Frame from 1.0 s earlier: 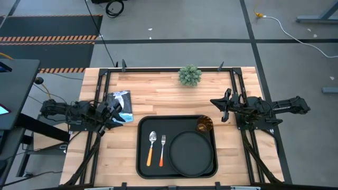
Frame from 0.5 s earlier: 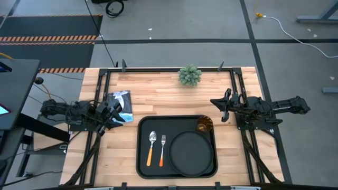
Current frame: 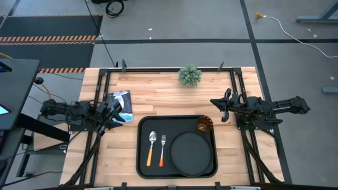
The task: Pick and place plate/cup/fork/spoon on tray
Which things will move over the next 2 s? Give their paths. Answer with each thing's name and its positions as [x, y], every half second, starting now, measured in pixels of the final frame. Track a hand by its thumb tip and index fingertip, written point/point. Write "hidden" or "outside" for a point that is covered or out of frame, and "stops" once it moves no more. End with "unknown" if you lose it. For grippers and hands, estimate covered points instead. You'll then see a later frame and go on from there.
human hand: outside outside [1, 170]/[6, 167] [3, 164]/[9, 166] [3, 162]/[9, 165]

